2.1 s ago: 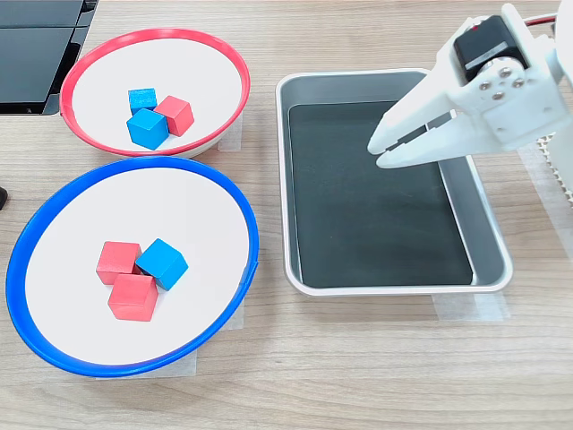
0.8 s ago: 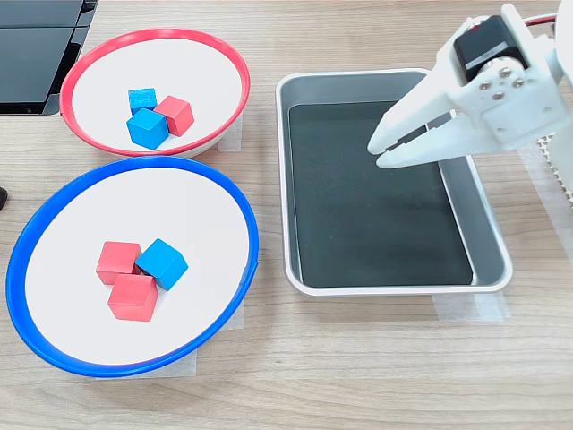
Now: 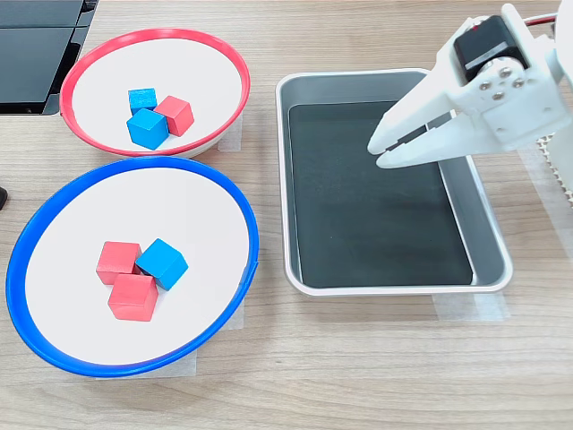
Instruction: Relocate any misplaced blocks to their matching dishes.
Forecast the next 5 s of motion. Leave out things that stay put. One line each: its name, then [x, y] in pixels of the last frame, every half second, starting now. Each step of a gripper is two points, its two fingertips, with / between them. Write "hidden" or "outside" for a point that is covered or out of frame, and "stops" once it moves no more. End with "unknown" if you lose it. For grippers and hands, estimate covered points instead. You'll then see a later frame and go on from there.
gripper: [378, 113]/[378, 113] [381, 102]/[381, 102] [280, 12]/[280, 12] outside [144, 45]/[169, 59] [166, 86]/[193, 99] [161, 95]/[189, 111] [160, 114]/[190, 131] [158, 124]/[188, 141] [159, 126]/[184, 141] [158, 126]/[170, 133]

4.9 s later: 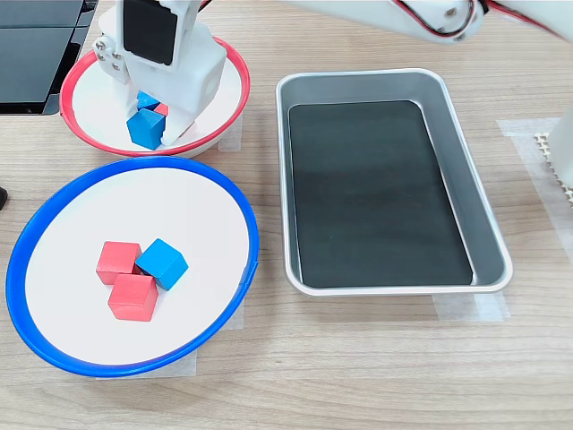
blue cube: [146, 129] [149, 128] [134, 126] [118, 123] [129, 173] [147, 235] [161, 285] stops
blue cube: [162, 263] [162, 263] [162, 263] [162, 263] [161, 260] [159, 255] stops
red cube: [133, 297] [133, 297] [133, 297] [133, 297] [128, 297] [121, 296] [116, 295] stops
gripper: [156, 125]/[173, 135] [157, 125]/[160, 127] [146, 93]/[147, 94] [112, 103]/[113, 103] [152, 249]/[154, 249] [175, 268]/[198, 257] [157, 239]/[191, 218] [128, 210]/[155, 186] [112, 250]/[139, 220] [110, 251]/[126, 218] [58, 238]/[72, 207]

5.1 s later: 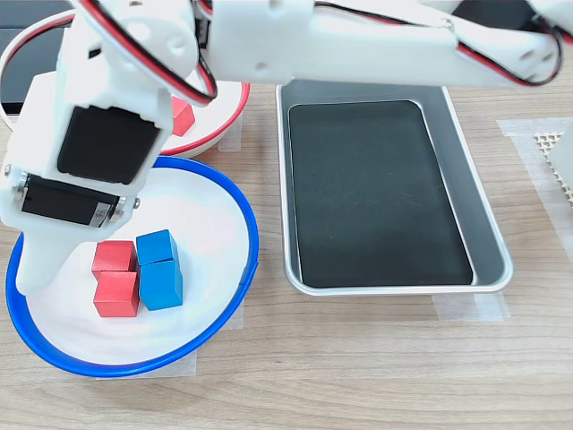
blue cube: [161, 285] [161, 285] [161, 285] [164, 285] [175, 287] stops
blue cube: [158, 252] [158, 252] [158, 252] [162, 251] [182, 247] [188, 244] stops
red cube: [116, 295] [116, 295] [116, 295] [116, 295] [117, 295] [120, 284] [125, 231] [130, 177] [136, 134] [143, 132] [151, 130]
red cube: [115, 261] [115, 261] hidden hidden hidden hidden hidden hidden [156, 255] stops
gripper: [59, 240]/[73, 209] [63, 257]/[75, 227] [91, 270]/[100, 243] [92, 275]/[102, 247] [121, 288]/[129, 259] [130, 292]/[137, 263] [131, 290]/[133, 281] [114, 251]/[115, 250] [141, 113]/[142, 113] [148, 120]/[149, 120] [157, 126]/[164, 121]

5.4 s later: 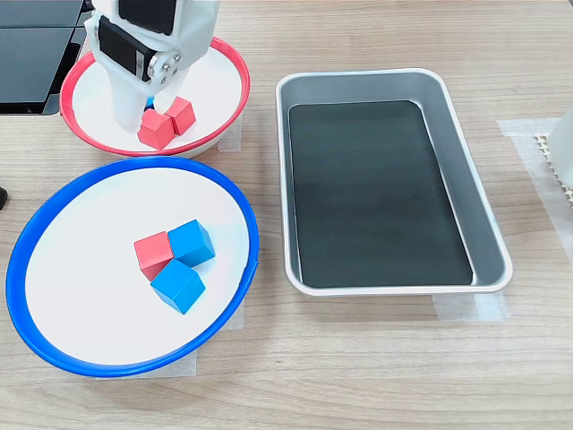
blue cube: [177, 287] [177, 287] [177, 287] [177, 287] [177, 287] [177, 287] [177, 287] [177, 287] [184, 290] [193, 283] [185, 280]
blue cube: [149, 99] [149, 99] [149, 99] [151, 99] [156, 98] [134, 81] [83, 174] [98, 245] [123, 297] [134, 303] [133, 297]
gripper: [149, 119]/[163, 109] [138, 74]/[152, 69] [152, 87]/[169, 81] [156, 103]/[173, 96] [160, 106]/[162, 105] [131, 86]/[132, 86] [79, 184]/[80, 183] [102, 257]/[103, 257] [127, 291]/[128, 290] [141, 298]/[160, 281] [130, 244]/[150, 228]

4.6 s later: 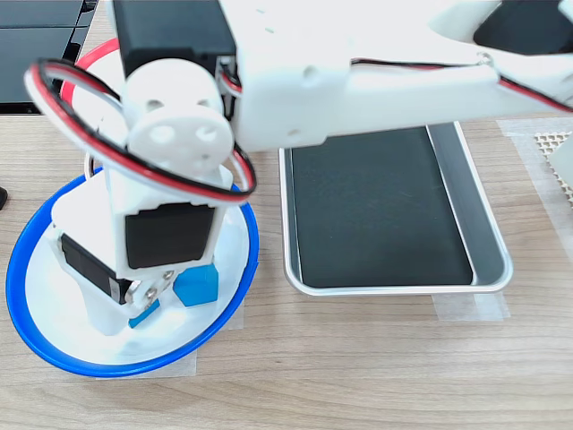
blue cube: [136, 302] [133, 297] [133, 297] [135, 297] [138, 299] [145, 304] [152, 311] [159, 318] stops
red cube: hidden [152, 253] [152, 253] [152, 253] [153, 253] [154, 251] [155, 250] [156, 248] [152, 253] [150, 208] [150, 130]
gripper: [141, 294]/[162, 277] [127, 232]/[146, 216] [84, 213]/[100, 193] [107, 219]/[121, 193] [128, 239]/[137, 212] [151, 249]/[159, 221] [163, 252]/[169, 225] [156, 247]/[161, 230] [155, 254]/[155, 253] [111, 206]/[112, 205] [106, 88]/[107, 88]

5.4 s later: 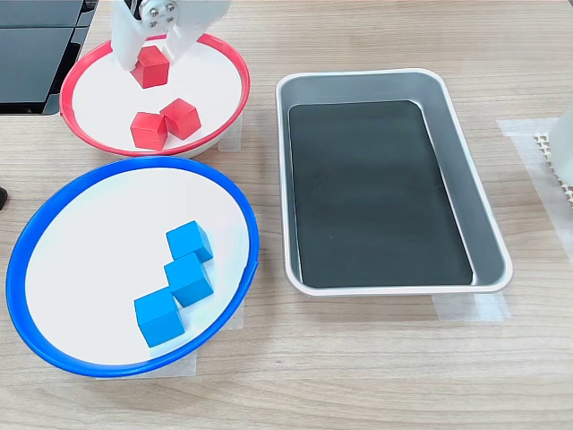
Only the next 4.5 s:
red cube: [149, 67] [157, 82] [147, 102] stops
gripper: [142, 68]/[143, 68] [152, 81]/[153, 81] [143, 77]/[165, 74] [145, 47]/[154, 46] [278, 95]/[278, 95] [321, 84]/[321, 84] [364, 65]/[364, 65] [378, 87]/[378, 87] [370, 111]/[370, 111] [370, 107]/[370, 107]

